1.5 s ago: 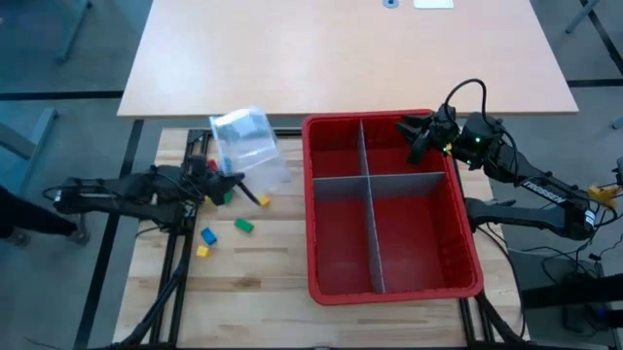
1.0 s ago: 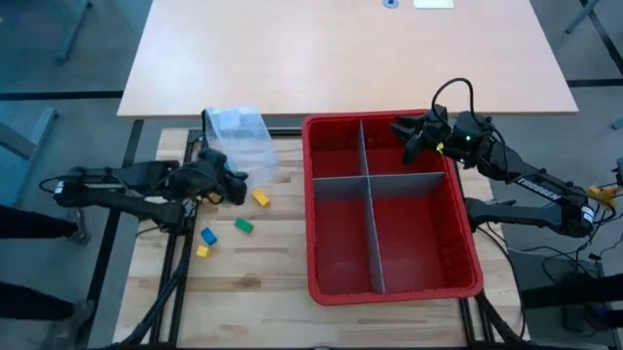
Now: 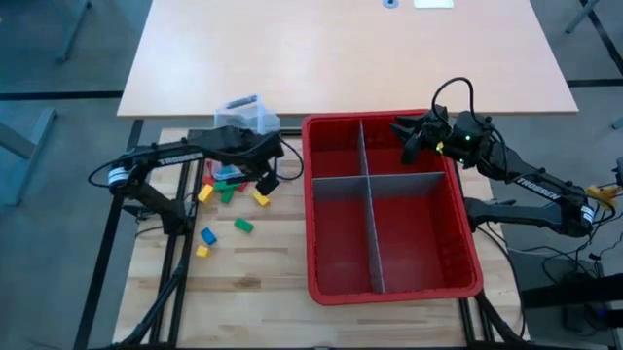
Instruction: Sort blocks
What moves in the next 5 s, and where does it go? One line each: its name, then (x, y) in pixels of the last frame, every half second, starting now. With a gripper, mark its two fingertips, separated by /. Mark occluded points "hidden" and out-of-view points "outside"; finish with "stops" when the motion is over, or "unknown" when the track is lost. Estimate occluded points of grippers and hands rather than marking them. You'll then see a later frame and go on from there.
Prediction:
clear plastic container: (244, 136) (249, 137) (253, 137) stops
robot's left gripper: (258, 170)/(259, 170) (266, 166)/(268, 169) (266, 154)/(274, 165) (250, 159)/(258, 167) (234, 193)/(241, 199) (220, 180)/(221, 181) (242, 175)/(242, 175) (241, 159)/(241, 159) (208, 151)/(208, 151) (229, 151)/(229, 151) (232, 146)/(232, 146)

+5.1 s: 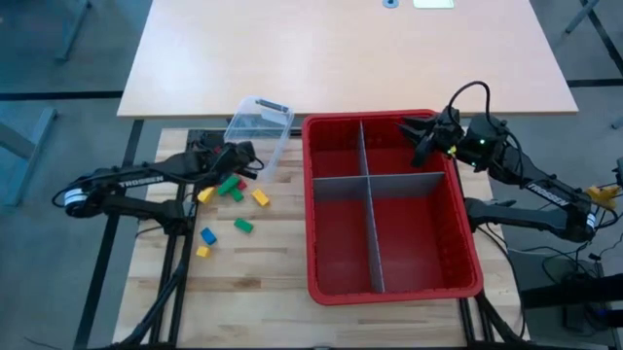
clear plastic container: (258, 138) (267, 135) (275, 133) stops
robot's left gripper: (230, 143)/(230, 143) (211, 141)/(211, 141) (228, 143)/(228, 143) (238, 142)/(238, 142) (227, 137)/(227, 137) (226, 150)/(237, 150) (225, 152)/(241, 155) (207, 157)/(223, 163) (215, 151)/(219, 151) (213, 155)/(213, 155) (220, 156)/(220, 156)

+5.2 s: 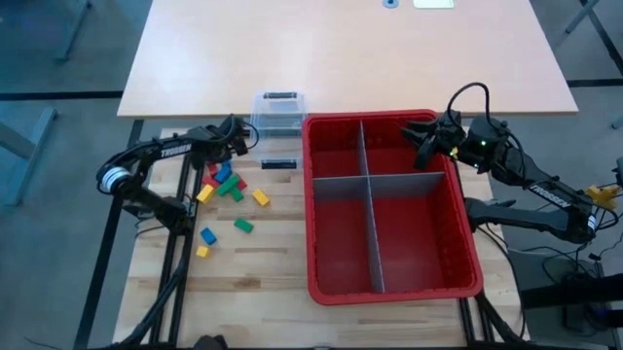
red arch block: (212, 166) (213, 168) (212, 168) (212, 168) (217, 175) (224, 183) (231, 192) stops
red rectangular block: (239, 184) (243, 189) (245, 192) (245, 192) (250, 195) (256, 199) (262, 203) stops
yellow rectangular block: (261, 197) (261, 197) (261, 197) (261, 197) (266, 200) (273, 204) (279, 207) stops
blue rectangular block: (223, 174) (228, 176) (228, 183) (228, 183) (234, 186) (241, 190) (248, 193) stops
blue cube: (226, 163) (236, 170) (242, 172) (237, 171) hidden hidden hidden hidden hidden (236, 172) (236, 172)
long green block: (228, 185) (229, 190) (229, 196) (229, 196) (230, 199) (232, 202) stops
long green block: (235, 192) (236, 196) (236, 202) (236, 202) (237, 204) (239, 206) stops
robot's left gripper: (222, 156)/(222, 156) (232, 165)/(232, 165) (232, 168)/(232, 168) (209, 153)/(209, 153) (211, 159)/(211, 159) (216, 176)/(216, 176) (236, 193)/(236, 193) (234, 177)/(234, 177) (250, 165)/(250, 165) (230, 153)/(230, 153) (231, 148)/(231, 148)

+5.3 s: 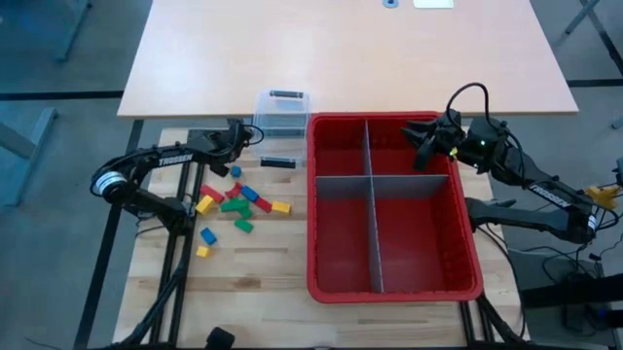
clear plastic container: (281, 129) (278, 136) (277, 150) (276, 153) (275, 147) stops
red rectangular block: (263, 204) (263, 204) (281, 231) (290, 246) stops
yellow rectangular block: (280, 207) (280, 207) (291, 211) stops
blue rectangular block: (249, 193) (249, 193) (264, 222) (273, 239) stops
blue cube: (236, 172) (237, 173) (248, 202) (255, 215) stops
long green block: (234, 205) (234, 205) (227, 214) stops
robot's left gripper: (236, 149)/(236, 149) (234, 166)/(234, 166) (251, 194)/(251, 194) (254, 199)/(254, 199) (247, 173)/(247, 173) (236, 178)/(236, 178) (230, 179)/(232, 180) (221, 188)/(233, 199) (226, 194)/(237, 204) (227, 193)/(239, 202) (226, 188)/(238, 197)

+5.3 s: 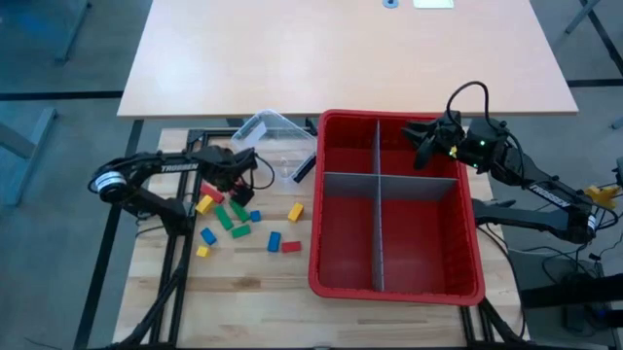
red arch block: hidden hidden hidden hidden hidden hidden hidden hidden (338, 122) hidden (336, 160)
robot's left gripper: (223, 187)/(236, 196) (225, 189)/(237, 199) (225, 190)/(237, 200) (231, 192)/(236, 196) (226, 201)/(230, 204) (231, 189)/(236, 192) (280, 140)/(284, 143) (323, 134)/(327, 138) (342, 134)/(347, 138) (339, 133)/(349, 141) (278, 146)/(286, 160)
robot's right gripper: (402, 129)/(406, 124) (402, 129)/(406, 124) (402, 129)/(406, 124) (402, 129)/(406, 124) (402, 129)/(406, 124) (402, 129)/(405, 124) (406, 120)/(411, 115) (450, 120)/(454, 115) (454, 129)/(458, 125) stops

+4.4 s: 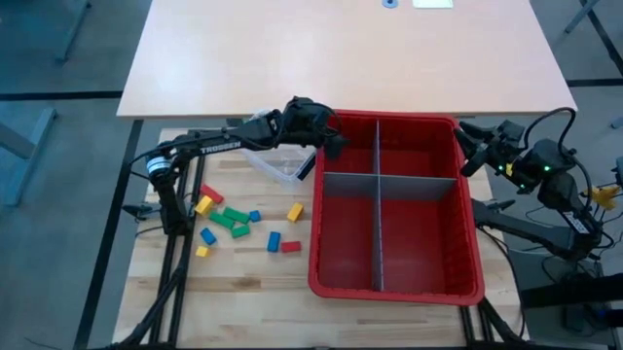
robot's left gripper: (340, 134)/(349, 141) (296, 144)/(304, 156) (250, 174)/(256, 188) (249, 198)/(255, 210) (254, 201)/(260, 212) (257, 197)/(263, 209) (260, 190)/(267, 201) (265, 172)/(274, 182) (276, 172)/(284, 184) (283, 193)/(288, 207) (283, 202)/(287, 217)
robot's right gripper: (453, 130)/(458, 124) (453, 130)/(458, 124) (456, 125)/(460, 122) (456, 125)/(461, 122) (453, 130)/(457, 126) (449, 136)/(454, 132) (449, 136)/(454, 132) (442, 144)/(446, 139) (432, 151)/(436, 145) (427, 164)/(429, 159) (419, 183)/(419, 177)

